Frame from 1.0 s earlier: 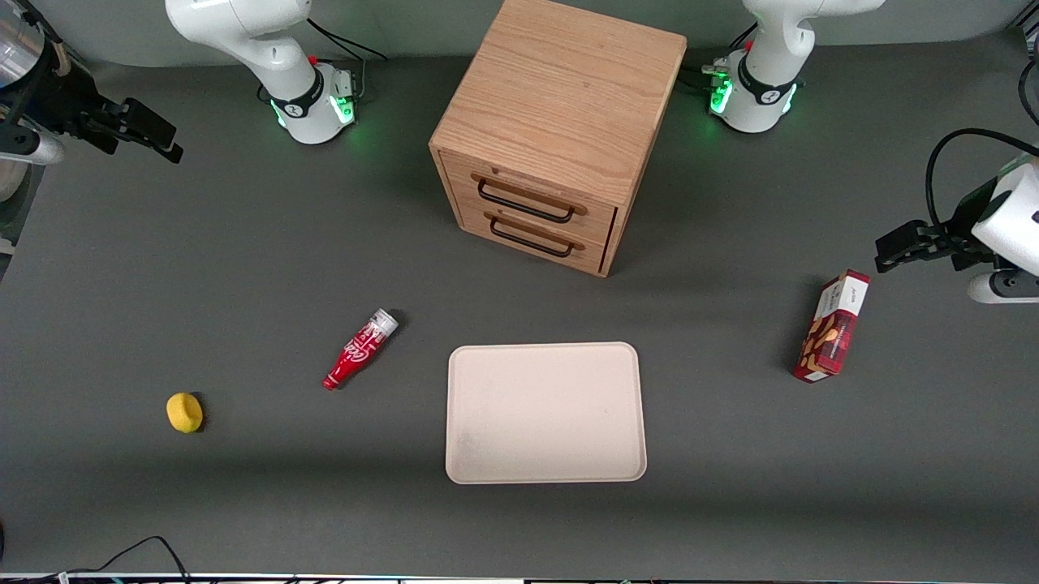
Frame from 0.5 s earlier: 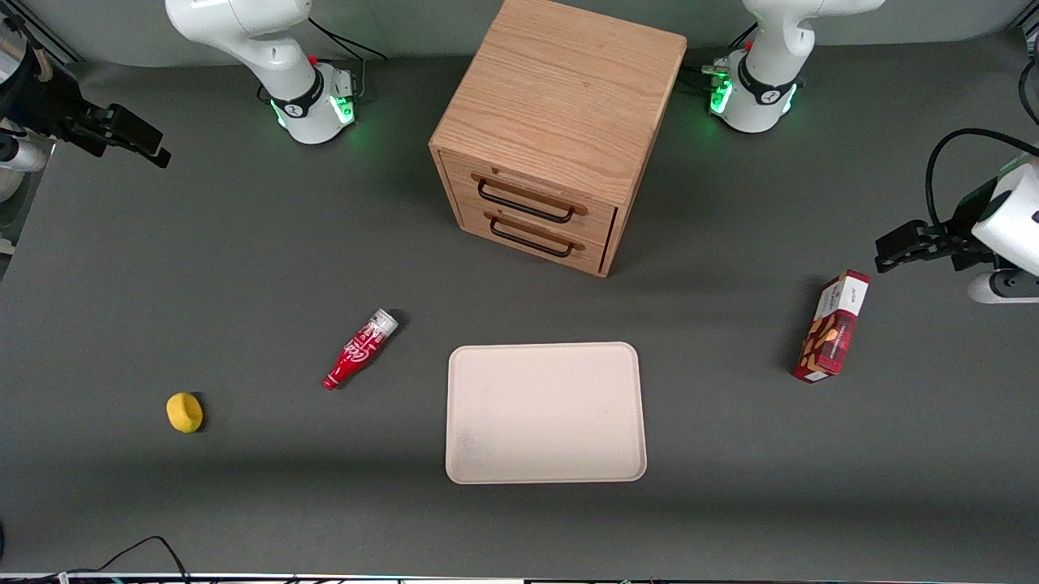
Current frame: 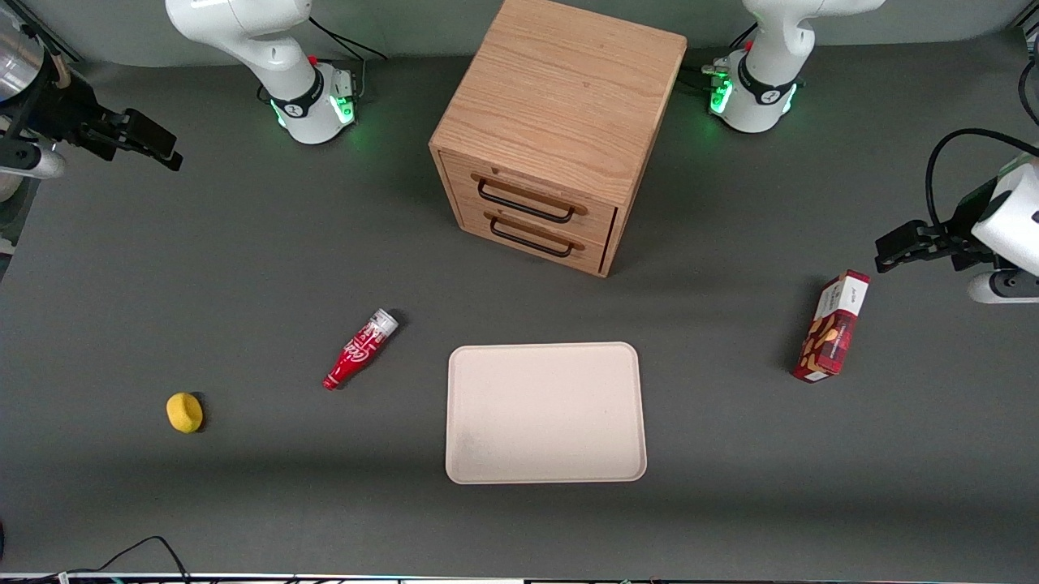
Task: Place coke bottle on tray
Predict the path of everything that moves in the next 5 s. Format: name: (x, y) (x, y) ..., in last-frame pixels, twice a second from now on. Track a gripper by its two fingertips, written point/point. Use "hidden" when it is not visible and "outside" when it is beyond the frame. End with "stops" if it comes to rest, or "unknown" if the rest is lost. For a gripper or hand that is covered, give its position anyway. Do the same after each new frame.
red coke bottle: (362, 347) (362, 347) (362, 347) (362, 347) (363, 348) (366, 350) (350, 344) (385, 344) (449, 380) (467, 405) (469, 411)
gripper: (118, 156)/(179, 165) (232, 262)/(281, 285) (345, 332)/(379, 363) (352, 336)/(382, 365) (358, 336)/(380, 356) (362, 339)/(379, 355) (340, 337)/(361, 353) (369, 328)/(398, 339) (447, 375)/(474, 377) (456, 400)/(482, 399) (462, 406)/(487, 405)

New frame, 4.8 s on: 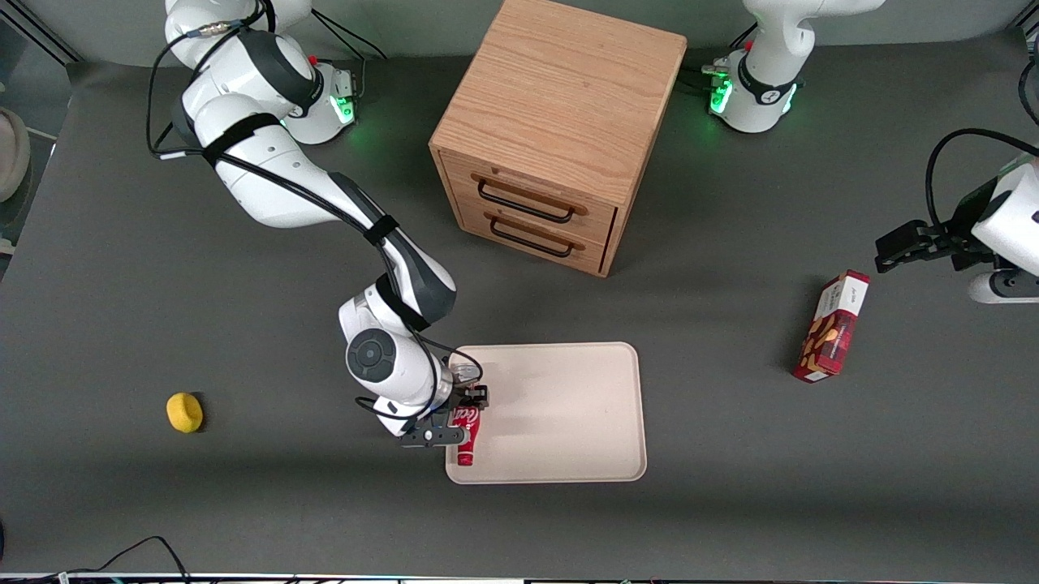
red coke bottle: (466, 412) (474, 410) (469, 414) (479, 412) (480, 412) (486, 412) (499, 411) (512, 410) (525, 410) (536, 409) (539, 409)
gripper: (457, 407)/(481, 406) (464, 406)/(488, 404) (456, 408)/(485, 407) (449, 407)/(491, 404) (449, 407)/(491, 404) (435, 422)/(482, 417) (312, 355)/(372, 357) (131, 185)/(200, 199) (117, 124)/(174, 137) (125, 126)/(181, 139) (119, 139)/(175, 153)

